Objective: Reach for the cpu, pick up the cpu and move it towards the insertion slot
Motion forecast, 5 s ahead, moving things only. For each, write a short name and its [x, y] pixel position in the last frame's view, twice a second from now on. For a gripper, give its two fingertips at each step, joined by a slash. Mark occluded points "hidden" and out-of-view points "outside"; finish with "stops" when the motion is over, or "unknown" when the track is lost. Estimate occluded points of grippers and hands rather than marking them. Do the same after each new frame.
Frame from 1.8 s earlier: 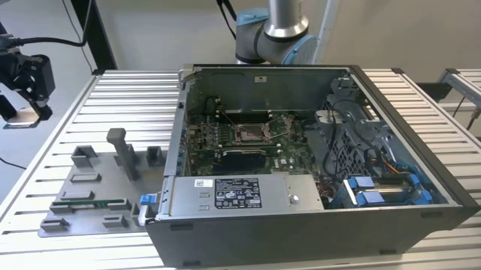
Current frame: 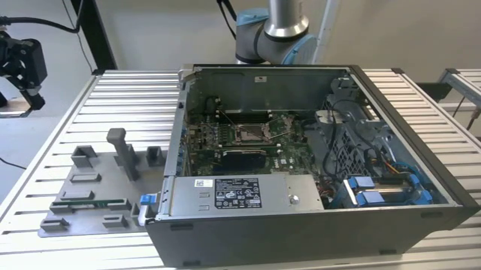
square metal-topped CPU: [14, 108] [14, 108] [18, 108] [27, 108] [37, 107] [47, 107] [59, 106] [74, 106] [90, 106] [105, 105] [120, 105]
gripper: [23, 106]/[23, 106] [24, 106]/[24, 106] [28, 106]/[28, 106] [35, 106]/[35, 106] [48, 106]/[48, 106] [58, 106]/[58, 106] [69, 106]/[69, 106] [84, 106]/[84, 106] [99, 106]/[99, 106] [114, 106]/[114, 106] [129, 106]/[129, 106]

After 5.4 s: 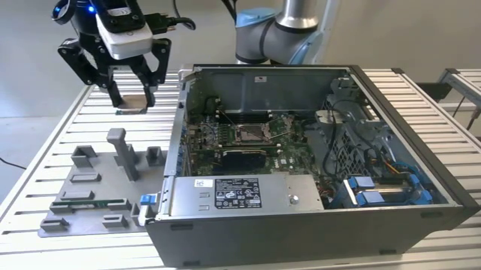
square metal-topped CPU: [132, 104] [147, 104] [162, 103] [177, 103] [192, 103] [207, 102] [223, 102] [236, 101] [247, 100] [261, 99] [266, 99]
gripper: [141, 106]/[141, 106] [156, 106]/[156, 106] [170, 106]/[170, 106] [184, 107]/[184, 107] [198, 106]/[198, 106] [212, 106]/[212, 106] [226, 106]/[226, 106] [239, 106]/[239, 106] [253, 106]/[253, 106] [265, 106]/[265, 106] [267, 106]/[267, 106]

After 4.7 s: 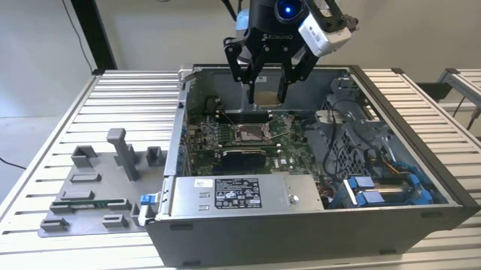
square metal-topped CPU: [266, 99] [266, 99] [266, 99] [266, 98] [264, 96] [263, 94] [261, 93] [261, 90] [260, 88] [259, 85] [259, 83]
gripper: [267, 106]/[267, 106] [267, 106]/[267, 106] [267, 106]/[267, 106] [267, 104]/[267, 104] [266, 102]/[266, 102] [264, 100]/[264, 100] [263, 99]/[263, 99] [262, 96]/[262, 96] [261, 93]/[261, 93] [261, 90]/[261, 90] [260, 88]/[260, 88]

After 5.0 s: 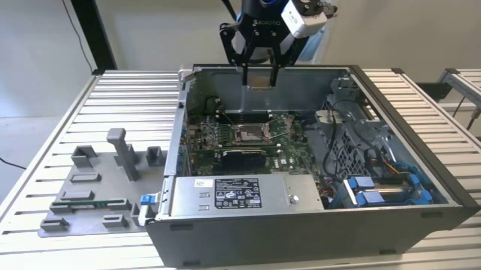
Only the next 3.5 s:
square metal-topped CPU: [259, 83] [259, 80] [258, 78] [257, 77] [256, 76] [257, 74] stops
gripper: [260, 88]/[260, 88] [260, 84]/[260, 84] [259, 83]/[259, 83] [258, 82]/[258, 82] [257, 79]/[257, 79] [258, 76]/[258, 76] stops

